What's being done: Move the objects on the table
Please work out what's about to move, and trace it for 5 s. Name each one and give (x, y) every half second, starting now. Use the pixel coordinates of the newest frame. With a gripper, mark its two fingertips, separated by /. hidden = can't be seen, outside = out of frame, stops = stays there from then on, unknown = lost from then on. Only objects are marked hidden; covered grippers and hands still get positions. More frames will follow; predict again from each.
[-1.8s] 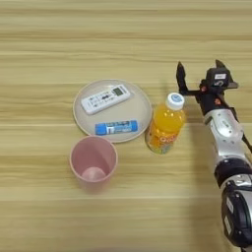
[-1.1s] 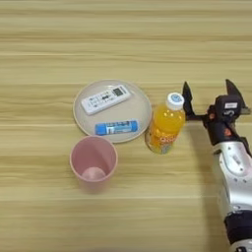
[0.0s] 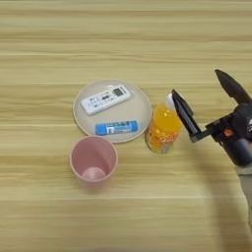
orange juice bottle: (166, 125) (166, 125) (167, 123) (168, 121) (176, 108) (195, 89) (211, 91) (218, 93) (222, 93) stops
black robot gripper: (173, 90)/(215, 70) (144, 124)/(181, 96) (146, 122)/(180, 100) (149, 120)/(180, 104) (157, 105)/(186, 94) (175, 84)/(206, 77) (194, 85)/(224, 80) (199, 86)/(234, 81) (200, 82)/(243, 77) (210, 63)/(248, 59) (195, 45)/(233, 31)

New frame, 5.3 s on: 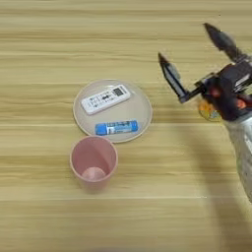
pink plastic cup: (94, 163) (94, 163) (94, 163) (94, 163) (94, 163) (94, 163) (93, 163) (93, 163) (98, 156) (118, 142) (150, 133)
black robot gripper: (159, 53)/(204, 23) (137, 117)/(157, 78) (138, 171)/(142, 126) (126, 188)/(125, 140) (113, 190)/(112, 140) (101, 190)/(102, 139) (92, 191)/(94, 140) (87, 191)/(89, 141) (90, 181)/(92, 135) (107, 164)/(113, 122) (137, 150)/(147, 113)

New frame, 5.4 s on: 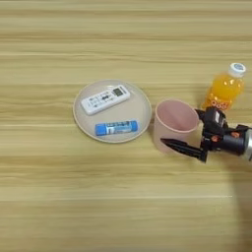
pink plastic cup: (175, 125) (174, 122) (174, 119) stops
black robot gripper: (160, 139)/(175, 106) (159, 129)/(173, 96) (158, 119)/(172, 86) (157, 110)/(172, 76) (153, 101)/(169, 65) (138, 89)/(157, 50) (120, 78)/(141, 36) (90, 77)/(111, 38) (56, 114)/(76, 74) (62, 148)/(77, 112) (72, 154)/(87, 125)

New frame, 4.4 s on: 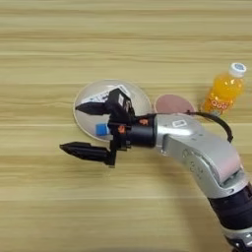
pink plastic cup: (173, 119) (173, 119) (174, 118) (180, 117) (189, 115) (194, 113) (197, 112) stops
black robot gripper: (59, 146)/(75, 108) (70, 152)/(85, 121) (78, 155)/(93, 132) (98, 134)/(114, 118) (114, 124)/(130, 113) (119, 118)/(136, 109) (115, 118)/(130, 105) (100, 121)/(114, 101) (74, 104)/(97, 77) (71, 104)/(96, 76) (85, 94)/(113, 75)

